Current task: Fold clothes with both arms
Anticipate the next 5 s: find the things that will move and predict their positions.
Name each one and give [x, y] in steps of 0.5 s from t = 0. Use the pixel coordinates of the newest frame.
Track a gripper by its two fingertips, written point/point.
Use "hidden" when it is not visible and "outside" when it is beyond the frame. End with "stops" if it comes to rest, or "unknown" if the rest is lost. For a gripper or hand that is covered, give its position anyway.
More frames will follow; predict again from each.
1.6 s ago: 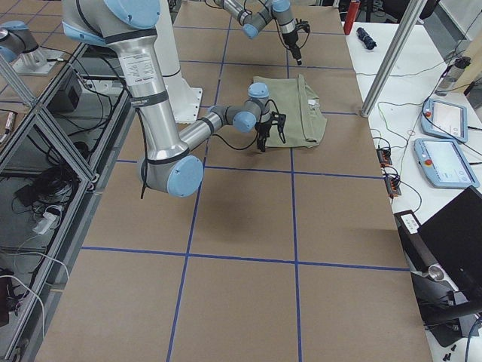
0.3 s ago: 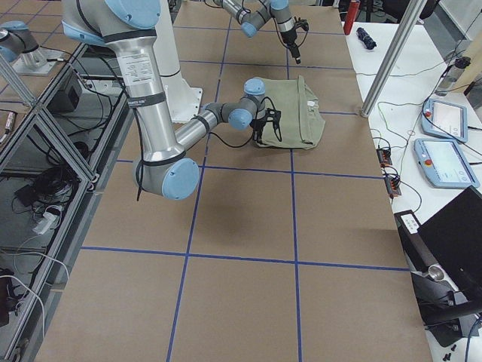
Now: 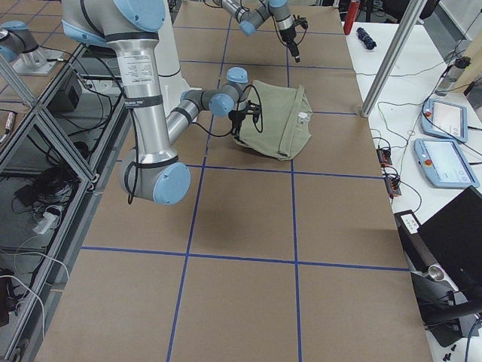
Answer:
olive green shirt: [273, 121] [247, 128] [231, 134] [229, 134] [229, 134] [229, 134] [229, 134] [230, 133] [236, 130] [252, 122] [267, 115]
robot's left gripper: [294, 57]/[298, 63] [293, 58]/[297, 63] [289, 59]/[293, 64] [269, 73]/[272, 78] [241, 86]/[245, 92] [234, 89]/[239, 97] [236, 91]/[240, 97] [238, 95]/[238, 95] [254, 88]/[254, 88] [278, 83]/[279, 83] [305, 86]/[306, 86]
robot's right gripper: [238, 138]/[237, 139] [197, 139]/[197, 139] [179, 136]/[178, 139] [206, 120]/[201, 131] [233, 116]/[229, 132] [245, 116]/[241, 132] [246, 116]/[242, 131] stops

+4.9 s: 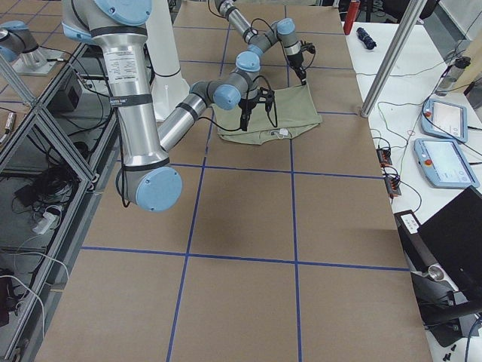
robot's left gripper: [302, 85]/[303, 86] [318, 91]/[318, 91] [319, 90]/[321, 93] [311, 74]/[313, 80] [298, 59]/[299, 65] [292, 57]/[292, 63] stops
robot's right gripper: [249, 114]/[245, 130] [249, 114]/[245, 130] [250, 115]/[247, 131] [253, 110]/[252, 125] [249, 109]/[249, 122] [239, 112]/[239, 123] [231, 117]/[231, 127] [230, 119]/[231, 129] [229, 121]/[230, 131] stops

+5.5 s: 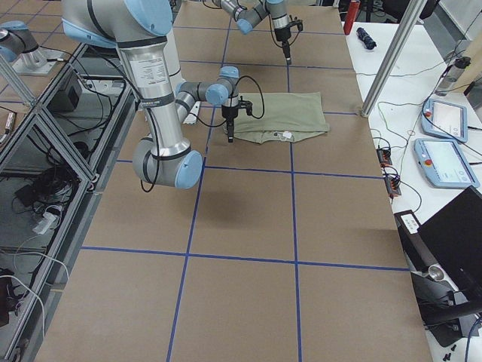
robot's right gripper: [230, 132]/[230, 142] [230, 132]/[231, 142] [244, 119]/[246, 129] [256, 120]/[259, 129] [252, 125]/[255, 135] [249, 129]/[252, 138] [249, 130]/[252, 140] [253, 135]/[256, 145] [258, 144]/[262, 154] [269, 129]/[274, 139] [287, 123]/[293, 133]

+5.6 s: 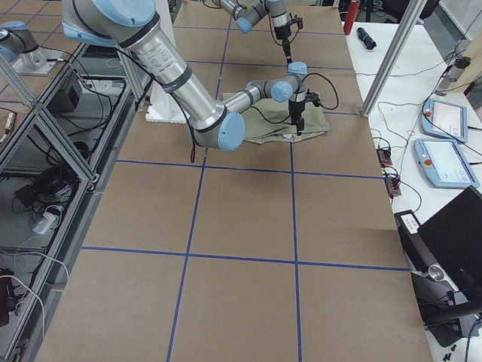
robot's left gripper: [289, 59]/[290, 64] [289, 59]/[290, 64] [289, 59]/[290, 64] [289, 59]/[290, 64] [279, 63]/[281, 68] [241, 79]/[245, 84] [220, 89]/[225, 95] [223, 94]/[228, 101] [225, 96]/[229, 100] [227, 98]/[227, 98] [224, 93]/[225, 94]
robot's right gripper: [293, 126]/[298, 135] [295, 128]/[300, 137] [298, 134]/[304, 144] [305, 140]/[312, 153] [295, 126]/[299, 141] [267, 123]/[268, 140] [253, 124]/[252, 141] [252, 125]/[252, 142] [252, 125]/[251, 142] [252, 125]/[251, 142] [247, 124]/[246, 140]

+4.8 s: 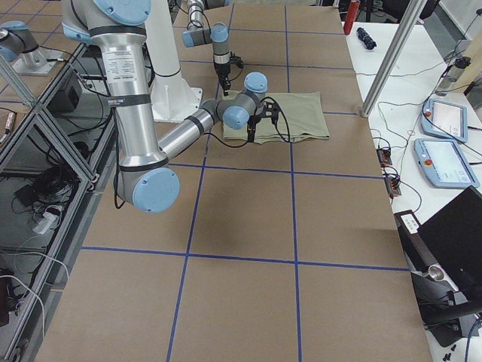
olive green shirt: [276, 117] [274, 116] [273, 116] [272, 115] [272, 115] [272, 115] [272, 116] [273, 116] [270, 115] [265, 114] [260, 112]
robot's left gripper: [226, 96]/[226, 96] [224, 93]/[224, 93] [222, 94]/[222, 94] [221, 94]/[222, 94] [221, 94]/[221, 94] [221, 94]/[221, 94] [221, 94]/[221, 94] [221, 94]/[221, 94] [221, 93]/[221, 93] [219, 83]/[219, 84] [214, 77]/[215, 77]
robot's right gripper: [251, 125]/[250, 141] [239, 121]/[235, 136] [226, 117]/[218, 130] [223, 118]/[214, 129] [226, 120]/[216, 131] [227, 123]/[218, 134] [226, 124]/[217, 134] [224, 127]/[222, 129] [226, 120]/[226, 121] [220, 111]/[220, 111] [212, 102]/[212, 102]

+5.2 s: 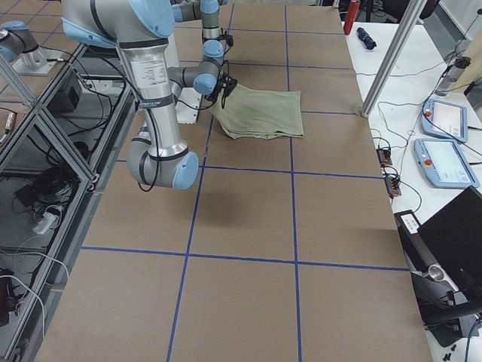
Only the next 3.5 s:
olive green shirt: [258, 112] [264, 112] [270, 113] [274, 113] stops
robot's left gripper: [216, 77]/[216, 77] [240, 74]/[240, 74] [268, 79]/[268, 80] [286, 84]/[286, 84] [298, 76]/[302, 79] [298, 65]/[304, 71] [300, 37]/[301, 44] outside/[301, 8]
robot's right gripper: [218, 102]/[218, 103] [247, 106]/[246, 107] [270, 106]/[269, 107] [280, 112]/[280, 112] [298, 116]/[293, 121] [310, 116]/[302, 128] [324, 135]/[321, 151] [322, 176]/[329, 195]

